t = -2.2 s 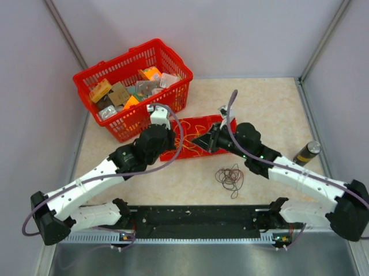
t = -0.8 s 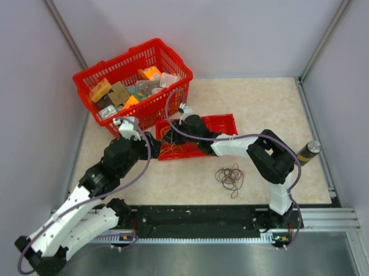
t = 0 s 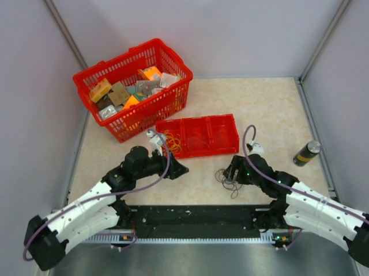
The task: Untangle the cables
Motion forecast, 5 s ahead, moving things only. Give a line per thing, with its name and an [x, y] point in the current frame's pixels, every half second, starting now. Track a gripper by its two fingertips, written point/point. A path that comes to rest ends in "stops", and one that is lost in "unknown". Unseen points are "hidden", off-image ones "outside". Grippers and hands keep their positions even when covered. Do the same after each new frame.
brown cable: [229, 177] [224, 178] [214, 180] [209, 181] [207, 181] [197, 171] [152, 167] [139, 163] [157, 166] [160, 165] [178, 162]
black cable: [230, 181] [225, 182] [214, 184] [209, 186] [207, 185] [199, 179] [154, 177] [146, 173] [160, 178] [159, 176] [198, 177]
pink cable: [234, 178] [227, 178] [216, 180] [211, 181] [208, 182] [203, 178] [179, 183] [160, 182] [165, 179] [165, 174] [182, 183]
robot's left gripper: [179, 166]/[188, 169] [201, 183]/[210, 188] [196, 181]/[205, 184] [194, 182]/[202, 185] [197, 180]/[197, 180] [184, 163]/[184, 163] [135, 149]/[135, 149] [126, 151]/[126, 151] [143, 150]/[143, 150] [157, 150]/[157, 150] [150, 142]/[150, 142]
robot's right gripper: [224, 173]/[237, 175] [232, 179]/[236, 179] [215, 183]/[215, 183] [211, 183]/[211, 183] [209, 184]/[209, 184] [218, 177]/[219, 177] [238, 170]/[239, 171] [217, 180]/[233, 176] [167, 188]/[178, 177] [158, 169]/[165, 164] [203, 167]/[203, 167]

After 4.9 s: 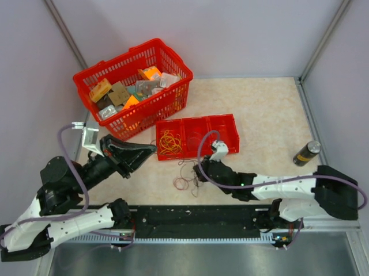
brown cable: [183, 163] [142, 153] [147, 166] [180, 181] [193, 187] [198, 170] [212, 151] [222, 139] stops
black cable: [195, 177] [215, 180] stops
pink cable: [181, 183] [190, 182] [190, 182] [190, 182] [190, 182] [190, 182] [190, 182] [190, 182] [190, 182] hidden hidden
robot's left gripper: [157, 146]/[157, 146] [122, 134]/[122, 134] [142, 140]/[142, 140] [181, 166]/[181, 166] [185, 167]/[185, 167] [170, 158]/[181, 165] [155, 157]/[167, 163] [165, 163]/[177, 169] [179, 169]/[191, 174] [185, 178]/[199, 182] [188, 184]/[192, 186]
robot's right gripper: [194, 166]/[195, 166] [240, 166]/[245, 168] [211, 175]/[226, 165] [185, 177]/[189, 158] [180, 179]/[182, 174] [199, 160]/[199, 160] [228, 122]/[228, 122] [223, 135]/[224, 135] [222, 133]/[234, 132] [210, 183]/[222, 177] [212, 179]/[220, 177]

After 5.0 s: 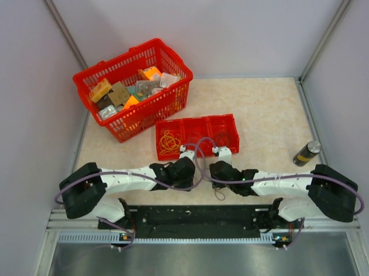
black cable: [216, 182] [221, 183] [224, 179] [225, 180] [225, 178] [222, 175] [220, 170] [221, 155] [222, 140] stops
pink cable: hidden [174, 161] [165, 154] [189, 142] [196, 140] stops
robot's left gripper: [188, 184]/[192, 186] [173, 164]/[173, 164] [162, 159]/[162, 159] [187, 145]/[187, 145] [191, 150]/[205, 151] [179, 170]/[191, 172] [190, 186]/[200, 190] stops
robot's right gripper: [212, 179]/[220, 177] [224, 178]/[224, 178] [228, 172]/[229, 172] [231, 174]/[231, 174] [232, 178]/[232, 178] [228, 180]/[228, 180] [226, 163]/[226, 163] [238, 124]/[239, 124] [229, 120]/[229, 120] [225, 134]/[225, 134] [232, 133]/[232, 133]

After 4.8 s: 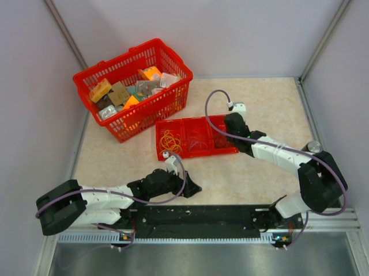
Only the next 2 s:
robot's left gripper: [190, 184]/[201, 188] [190, 184]/[201, 188] [191, 184]/[203, 187] [191, 184]/[203, 187] [189, 174]/[199, 182]
robot's right gripper: [232, 132]/[233, 132] [225, 134]/[227, 134] [220, 130]/[230, 129] [230, 162]/[240, 160] [239, 154]/[256, 153]

